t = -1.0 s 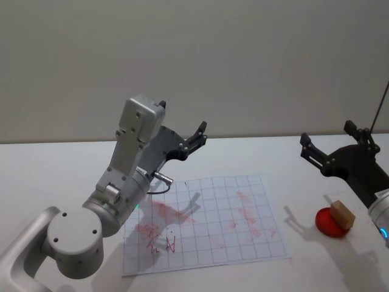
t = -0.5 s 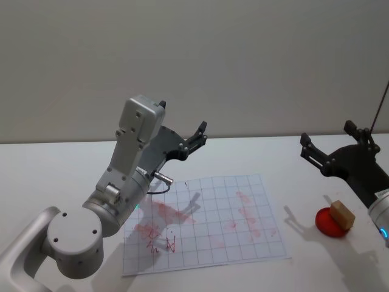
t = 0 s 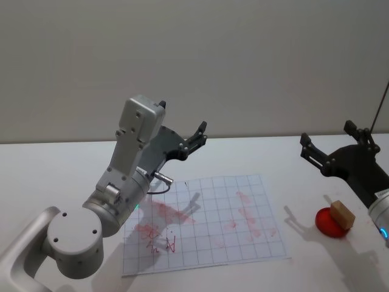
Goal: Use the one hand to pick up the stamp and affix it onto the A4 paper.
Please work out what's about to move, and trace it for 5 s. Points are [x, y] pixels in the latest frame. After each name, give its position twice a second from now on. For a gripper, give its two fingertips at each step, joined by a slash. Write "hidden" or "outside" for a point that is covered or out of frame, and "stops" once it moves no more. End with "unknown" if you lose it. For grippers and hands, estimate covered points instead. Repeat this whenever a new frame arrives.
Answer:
wooden block stamp: [342, 215] [342, 215] [342, 215] [342, 215] [342, 215] [342, 215] [343, 215] [337, 209] [322, 195] [287, 184] [258, 189]
robot's right gripper: [303, 139]/[344, 127] [313, 154]/[354, 142] [334, 199]/[374, 187] [343, 222]/[381, 209] [332, 225]/[368, 211] [325, 222]/[360, 207] [329, 218]/[351, 207] [336, 215]/[344, 211] [325, 202]/[333, 198] [283, 179]/[290, 175] [240, 196]/[246, 191]

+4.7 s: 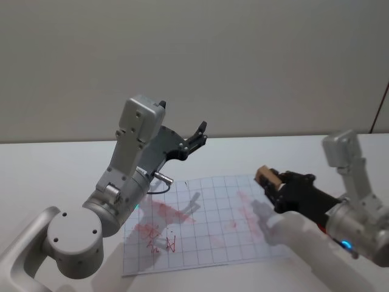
wooden block stamp: [268, 179] [252, 195] [235, 210] [253, 199] [279, 180] [305, 170] [329, 195] [333, 208] [333, 213] [329, 215] [327, 216]
round red ink pad: [334, 222] [334, 222] [334, 222] [334, 222] [334, 222] [334, 222] [334, 222] [333, 222] [333, 222] [329, 224] [327, 226]
robot's right gripper: [263, 180]/[270, 176] [232, 207]/[238, 201] [226, 216]/[232, 210] [225, 207]/[231, 201] [246, 157]/[253, 152] [304, 172]/[311, 168] [328, 197]/[335, 193] [326, 210]/[333, 205] [323, 216]/[334, 209] [316, 222]/[341, 207] [314, 224]/[344, 206]

